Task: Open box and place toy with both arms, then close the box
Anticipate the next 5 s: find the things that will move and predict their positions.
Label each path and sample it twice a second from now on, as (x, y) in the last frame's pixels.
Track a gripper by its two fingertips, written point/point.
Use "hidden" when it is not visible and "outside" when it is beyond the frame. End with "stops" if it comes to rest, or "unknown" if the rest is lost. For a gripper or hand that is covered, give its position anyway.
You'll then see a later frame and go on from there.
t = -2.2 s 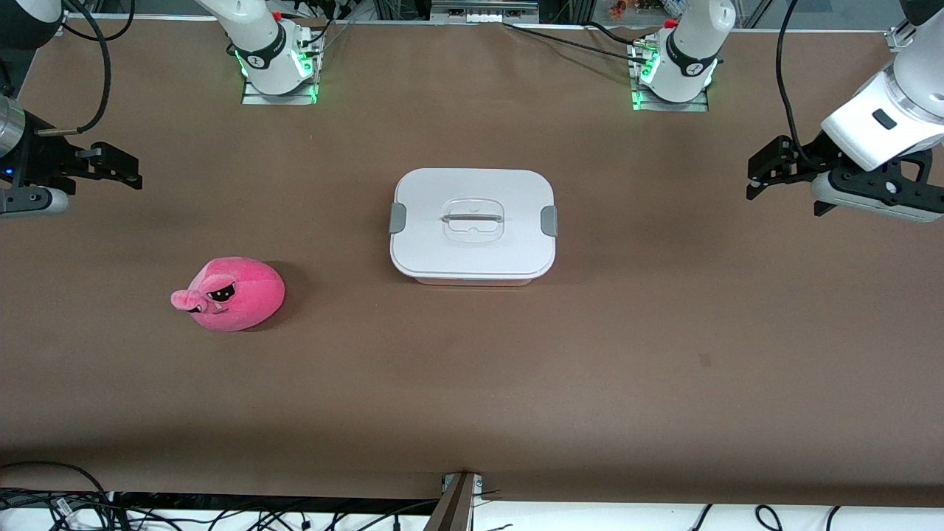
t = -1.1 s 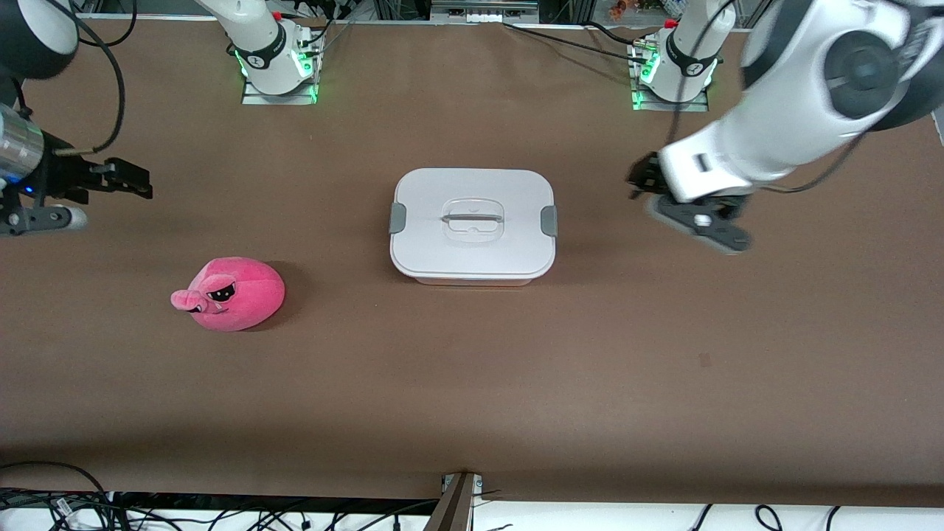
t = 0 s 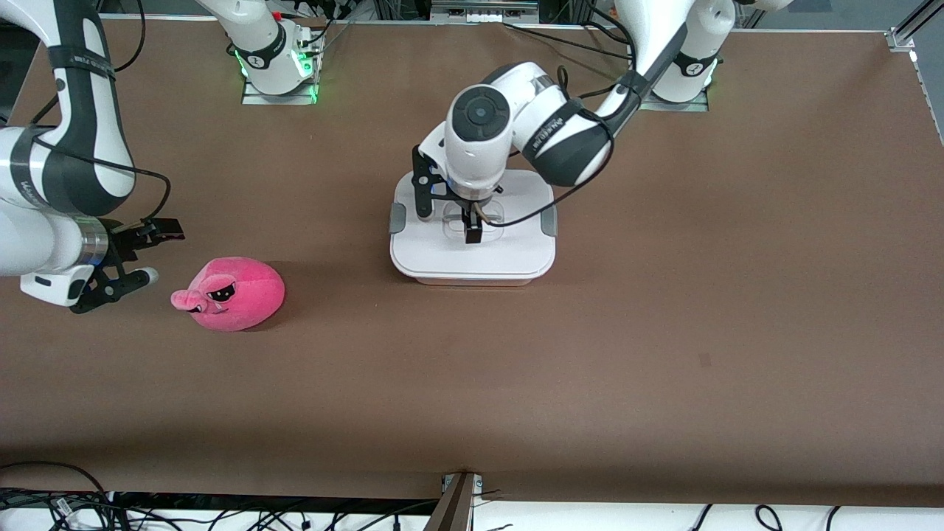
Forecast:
white box lid with handle: (472, 223) (472, 223) (472, 223) (512, 229) (575, 238) (662, 259) (723, 277) (740, 282) (750, 284) (747, 284) (724, 279)
pink plush toy: (232, 294) (232, 294) (232, 294) (239, 290) (251, 285) (293, 262) (352, 230) (384, 216) (402, 213) (451, 223) (475, 233)
robot's left gripper: (467, 192)/(471, 234) (471, 200)/(473, 237) (477, 214)/(477, 220) (476, 203)/(476, 207) (536, 203)/(536, 207) (678, 254)/(679, 258) (733, 266)/(734, 270) (760, 272)/(761, 276) (760, 275)/(762, 279) (757, 274)/(759, 278) (745, 271)/(746, 275)
robot's right gripper: (135, 254)/(179, 235) (159, 266)/(198, 244) (177, 278)/(215, 256) (204, 281)/(224, 270) (216, 278)/(220, 276) (257, 252)/(260, 248) (328, 213)/(329, 208) (375, 192)/(376, 188) (394, 197)/(394, 193) (443, 203)/(462, 177) (369, 217)/(412, 187)

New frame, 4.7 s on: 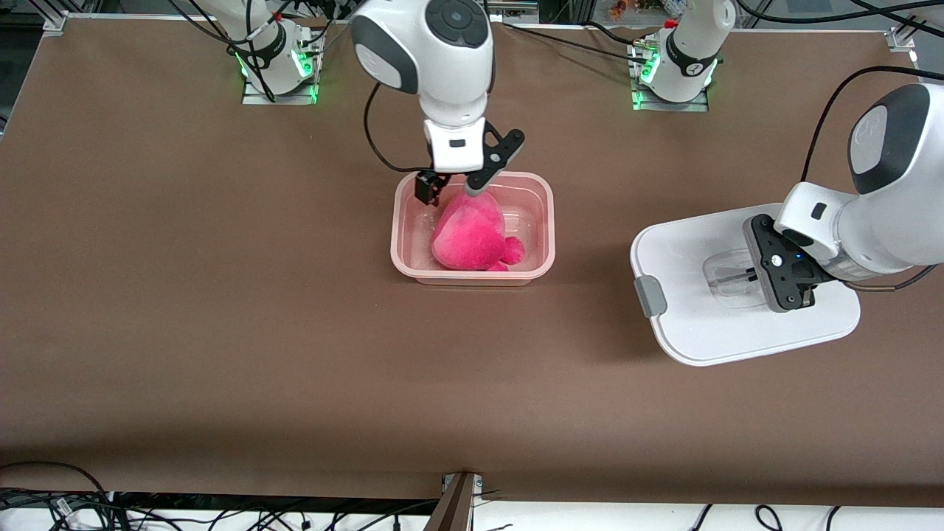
white box lid with handle: (745, 283) (705, 275) (583, 241) (491, 215) (476, 219) stops
robot's left gripper: (754, 274)/(756, 278) (716, 265)/(717, 269) (565, 231)/(565, 235) (497, 210)/(497, 213) (482, 220)/(482, 223) (475, 220)/(475, 224) (477, 222)/(477, 226) (479, 219)/(479, 223) (481, 217)/(481, 220) (510, 204)/(515, 237) (603, 212)/(636, 257)
robot's right gripper: (432, 203)/(464, 171) (305, 240)/(355, 215) (199, 261)/(257, 246) (101, 247)/(167, 242) (38, 220)/(96, 223) (72, 200)/(130, 201) (85, 196)/(146, 195) stops

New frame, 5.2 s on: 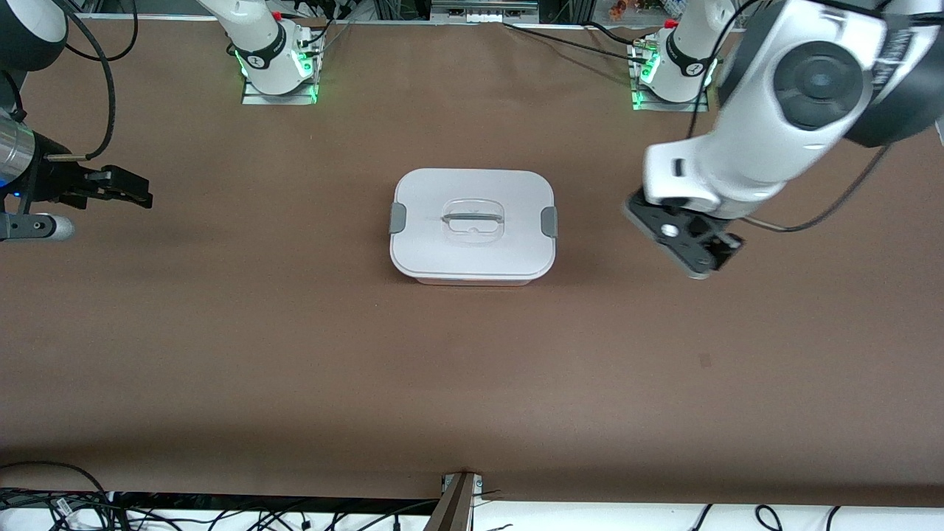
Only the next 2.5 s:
robot's left gripper: (645, 217)/(687, 258) (762, 226)/(824, 247) (790, 198)/(855, 205) (794, 199)/(861, 206) (789, 197)/(855, 204) (779, 202)/(842, 209)

